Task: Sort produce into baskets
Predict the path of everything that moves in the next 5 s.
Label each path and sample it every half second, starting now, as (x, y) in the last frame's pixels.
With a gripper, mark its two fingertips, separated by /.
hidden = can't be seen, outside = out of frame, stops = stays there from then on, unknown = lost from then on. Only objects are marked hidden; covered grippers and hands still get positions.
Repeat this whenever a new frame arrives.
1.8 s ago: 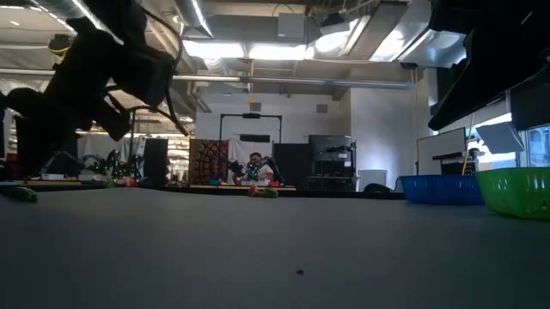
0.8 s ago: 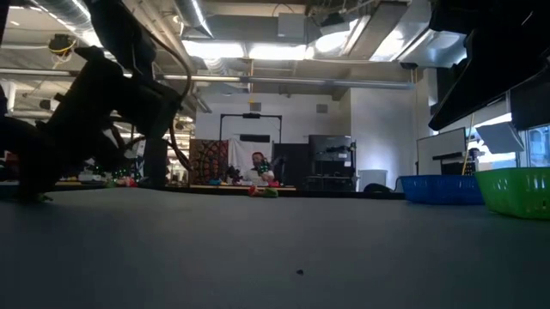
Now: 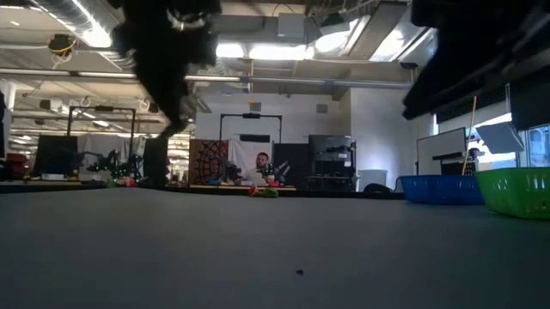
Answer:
green chili pepper: (174, 130) (232, 78) (289, 26) (312, 11) (337, 37) (381, 101) (414, 143) hidden hidden hidden hidden
robot's left gripper: (179, 132)/(178, 131) (279, 43)/(279, 41) (311, 17)/(311, 15) (312, 15)/(312, 13) (300, 35)/(300, 24) (296, 46)/(297, 36) (296, 47)/(297, 36) (296, 47)/(297, 36) (293, 54)/(295, 45) (282, 82)/(288, 72) (254, 133)/(267, 130)
robot's right gripper: (404, 106)/(405, 118) (332, 74)/(337, 89) (296, 27)/(299, 43) (296, 32)/(296, 34) (324, 54)/(324, 55) (387, 120)/(388, 120) (418, 151)/(419, 151) (438, 177)/(444, 175) (387, 150)/(396, 154) (345, 115)/(351, 124) (344, 107)/(350, 116)

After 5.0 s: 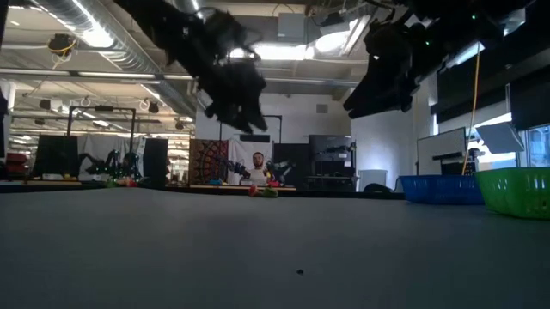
red strawberry: (253, 191) (253, 191) (247, 191) (243, 191) (268, 146) (300, 90) (307, 76) (314, 62) (346, 60) (395, 66) (444, 73)
robot's left gripper: (254, 133)/(267, 130) (247, 172)/(260, 171) (243, 192)/(257, 192) (245, 194)/(250, 195) (274, 150)/(276, 150) (306, 92)/(307, 91) (317, 67)/(317, 65) (325, 54)/(324, 53) (325, 54)/(325, 52) (301, 53)/(298, 44) (280, 79)/(276, 69)
robot's right gripper: (344, 107)/(350, 116) (344, 110)/(350, 118) (344, 128)/(350, 133) (344, 128)/(350, 133) (341, 123)/(347, 129) (324, 90)/(330, 99) (327, 40)/(329, 52) (322, 45)/(323, 53) (322, 47)/(322, 49) (340, 43)/(340, 44) (437, 45)/(437, 46)

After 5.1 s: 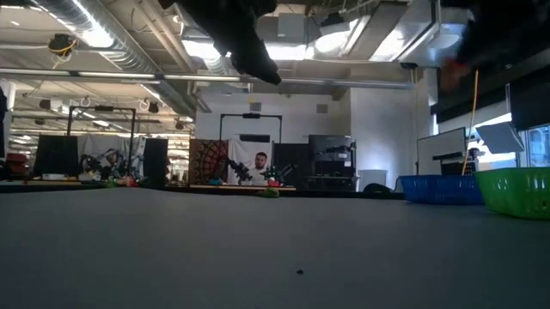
red strawberry: (454, 74) (510, 138) hidden hidden hidden hidden hidden hidden hidden hidden hidden
plump green fruit: (270, 192) (270, 192) (270, 192) (270, 192) (270, 192) (270, 192) (269, 192) (266, 192) (263, 192) (273, 169) (294, 126)
robot's left gripper: (279, 82)/(275, 72) (279, 88)/(275, 78) (279, 92)/(279, 84) (272, 135)/(279, 133) (274, 152)/(282, 151) (282, 174)/(289, 174) (272, 190)/(277, 191) (265, 192)/(267, 192) (262, 194)/(262, 194) (269, 166)/(270, 166) (292, 124)/(292, 124)
robot's right gripper: (456, 64)/(456, 65) (542, 152)/(542, 152) (540, 157)/(544, 160) (442, 103)/(447, 118) (417, 76)/(420, 92) stops

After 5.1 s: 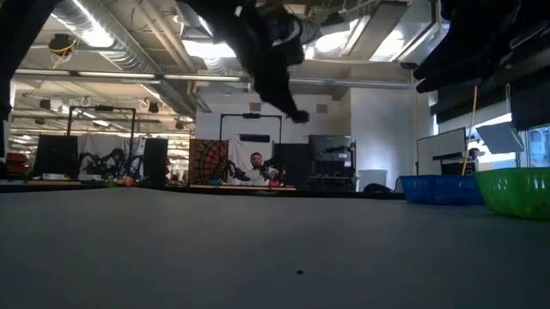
plump green fruit: (299, 117) (334, 83) (357, 59) (365, 47) (368, 40) (368, 39) (373, 35) (383, 23) (471, 42) hidden hidden
robot's left gripper: (297, 118)/(297, 117) (333, 84)/(333, 83) (352, 63)/(353, 60) (362, 49)/(363, 46) (366, 41)/(367, 38) (367, 40)/(368, 37) (369, 38)/(369, 34) (336, 48)/(335, 33) (305, 73)/(301, 58) (303, 96)/(300, 84) (306, 94)/(303, 82)
robot's right gripper: (415, 76)/(418, 90) (411, 69)/(413, 84) (387, 39)/(386, 57) (375, 38)/(382, 49) (375, 29)/(378, 42) (375, 30)/(378, 41) (376, 33)/(376, 34) (392, 17)/(392, 18) (479, 31)/(478, 33) outside outside

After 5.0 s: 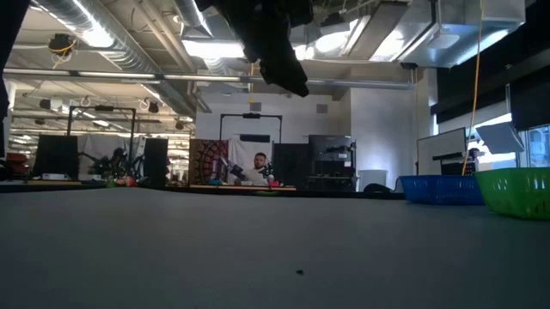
thin green pea pod: (267, 193) (267, 193) (267, 193) (267, 193) (267, 193) (267, 193) (266, 193) (265, 193) (264, 193) (262, 187) (261, 173)
robot's left gripper: (306, 94)/(303, 82) (306, 94)/(303, 82) (281, 86)/(280, 75) (248, 98)/(253, 96) (273, 146)/(280, 145) (267, 186)/(277, 185) (266, 196)/(272, 195) (258, 197)/(261, 197) (268, 176)/(270, 178) (260, 196)/(261, 198) (261, 176)/(262, 177)
robot's right gripper: outside outside (487, 21)/(475, 50) (392, 91)/(402, 96) (381, 123)/(392, 121) (380, 126)/(391, 123) (379, 126)/(390, 123) stops

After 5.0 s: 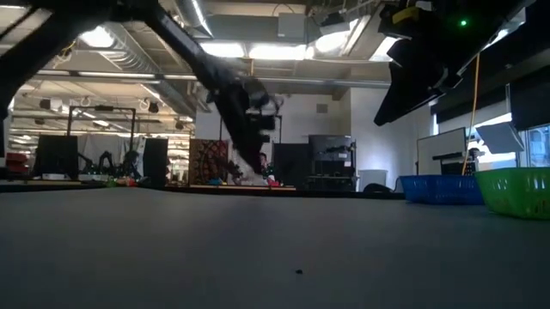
thin green pea pod: (261, 173) (297, 82) (345, 11) hidden hidden hidden (382, 83) (420, 150) (437, 176) hidden hidden
robot's left gripper: (261, 176)/(262, 177) (297, 88)/(297, 88) (339, 22)/(339, 21) outside outside (340, 4)/outside (306, 62)/(305, 53) (293, 103)/(293, 95) (293, 103)/(293, 95) (258, 89)/(260, 86) (220, 114)/(225, 114)
robot's right gripper: (376, 123)/(387, 121) (377, 63)/(386, 67) (364, 2)/(369, 13) outside outside outside (383, 84)/(384, 84) (419, 149)/(421, 149) (431, 170)/(440, 167) (382, 139)/(394, 141) (348, 121)/(356, 128)

